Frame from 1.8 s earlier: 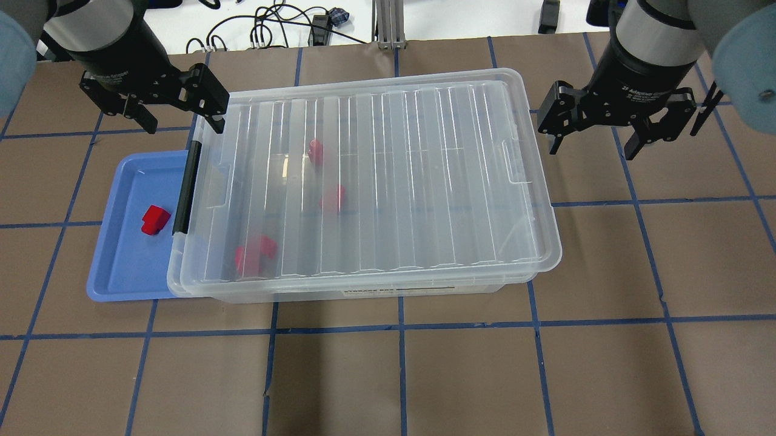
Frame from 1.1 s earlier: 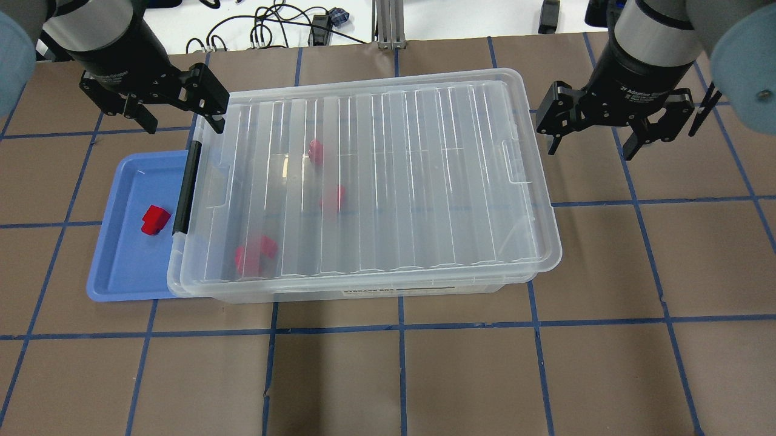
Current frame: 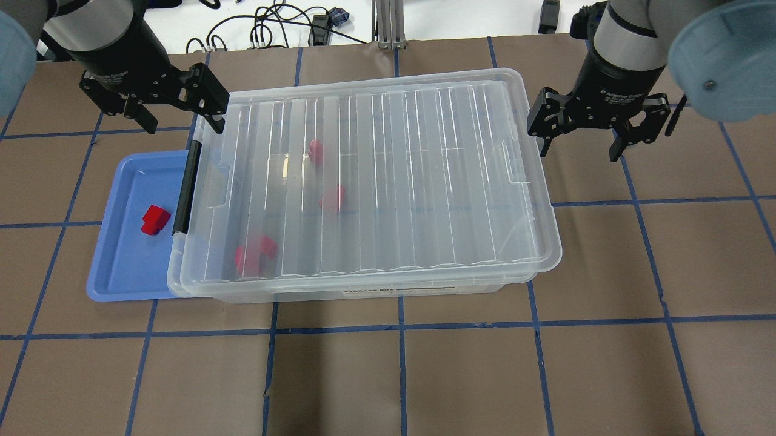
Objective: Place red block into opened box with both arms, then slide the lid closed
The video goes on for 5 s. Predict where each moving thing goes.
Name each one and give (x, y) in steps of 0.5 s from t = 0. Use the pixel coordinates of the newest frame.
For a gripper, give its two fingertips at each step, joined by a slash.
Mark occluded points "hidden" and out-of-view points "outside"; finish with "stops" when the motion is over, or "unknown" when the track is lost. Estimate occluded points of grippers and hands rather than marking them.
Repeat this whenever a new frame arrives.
clear plastic lid: (366, 179) (366, 179) (366, 179) (375, 179) (386, 178) (397, 177) (431, 176) (465, 175) (491, 174) (506, 173) (515, 173)
robot's left gripper: (158, 128)/(219, 128) (158, 128)/(219, 128) (157, 129)/(219, 129) (157, 133)/(219, 134) (159, 133)/(220, 133) (159, 132)/(220, 132) (160, 133)/(221, 134) (158, 135)/(219, 135) (146, 136)/(209, 138) (157, 137)/(218, 138) (126, 147)/(183, 141)
robot's right gripper: (544, 152)/(609, 157) (532, 149)/(589, 154) (527, 153)/(582, 158) (526, 159)/(578, 163) (530, 159)/(583, 164) (556, 155)/(608, 159) (588, 152)/(642, 153) (623, 152)/(676, 150) (653, 154)/(706, 148) (664, 153)/(717, 146) (677, 154)/(730, 147)

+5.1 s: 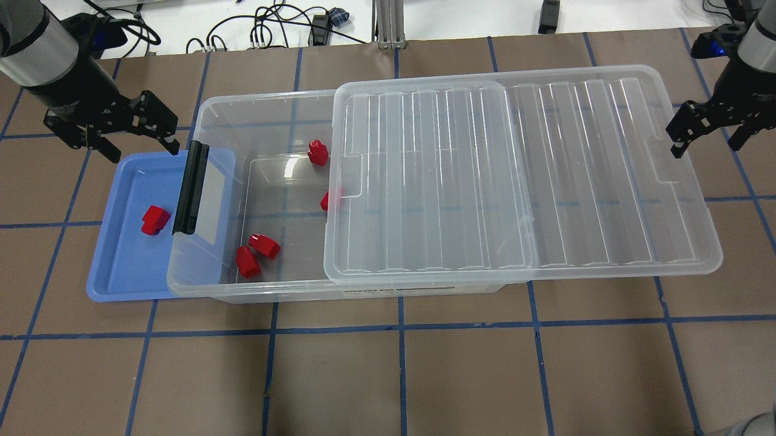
red block: (155, 220) (155, 220) (155, 220) (155, 220) (155, 220) (155, 220) (153, 213) (141, 183) (150, 144) (197, 136) (237, 154)
robot's left gripper: (121, 157)/(175, 149) (93, 176)/(138, 174) (108, 187)/(146, 192) (113, 212)/(149, 218) (127, 220)/(163, 228) (140, 218)/(171, 225) (150, 219)/(163, 222) (130, 184)/(144, 187) (142, 141)/(158, 144) (193, 130)/(211, 132) (234, 155)/(252, 157)
robot's right gripper: (677, 153)/(731, 147) (679, 144)/(735, 138) (690, 133)/(750, 126) (707, 129)/(775, 121) (705, 132)/(771, 124) (704, 134)/(770, 125) (700, 137)/(766, 130) stops

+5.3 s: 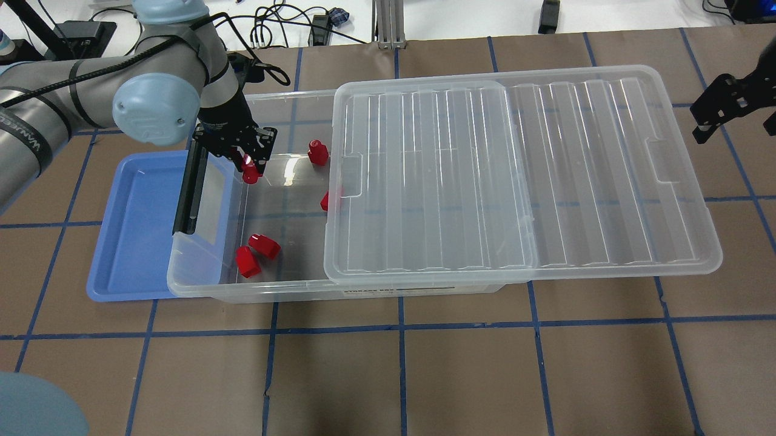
red block: (250, 168) (259, 187) (267, 203) (274, 211) (284, 213) stops
robot's left gripper: (243, 168)/(260, 169) (255, 185)/(271, 185) (262, 202)/(278, 202) (267, 212)/(283, 212) (267, 201)/(290, 200) (249, 176)/(290, 175) (208, 142)/(262, 141) (171, 129)/(233, 128) stops
robot's right gripper: (700, 138)/(765, 130) (699, 138)/(765, 131) (699, 139)/(764, 132) (699, 138)/(765, 131) (700, 138)/(765, 130) (699, 138)/(765, 131) (698, 140)/(764, 133) (700, 145)/(764, 138) (715, 156)/outside (714, 167)/(774, 164) (706, 164)/(764, 162)

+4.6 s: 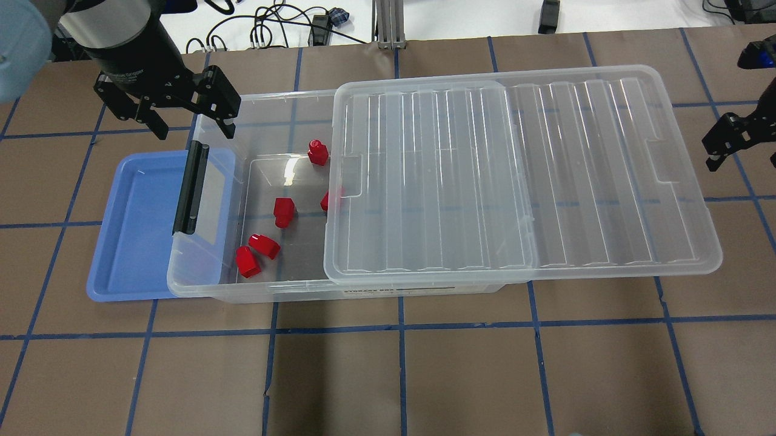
clear plastic lid: (517, 173) (517, 173) (515, 173) (502, 173) (476, 173) (447, 174) (423, 176) (402, 178) (382, 180) (369, 180) (367, 180)
robot's right gripper: (713, 166)/(773, 164) (704, 164)/(763, 163) (693, 169)/(751, 170) (679, 171)/(736, 171) (653, 168)/(710, 167) (622, 166)/(679, 166) (601, 167)/(656, 166) (581, 170)/(636, 169) (562, 172)/(617, 171) (549, 173)/(604, 171) (553, 168)/(608, 165)

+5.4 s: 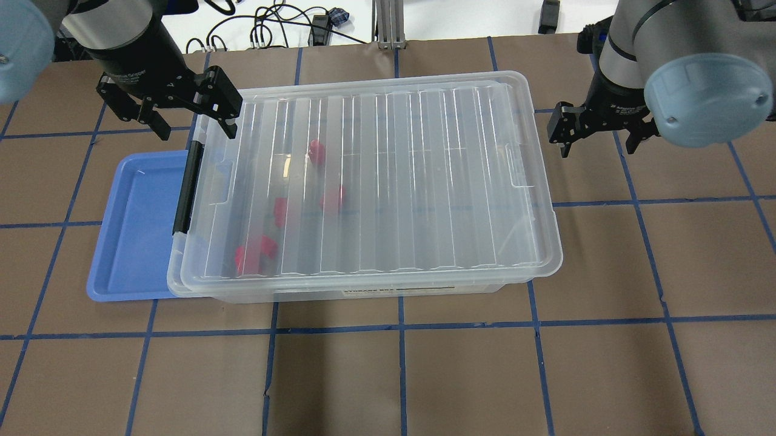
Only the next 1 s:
robot's right gripper: (566, 152)/(626, 150) (577, 159)/(643, 158) (576, 174)/(645, 175)

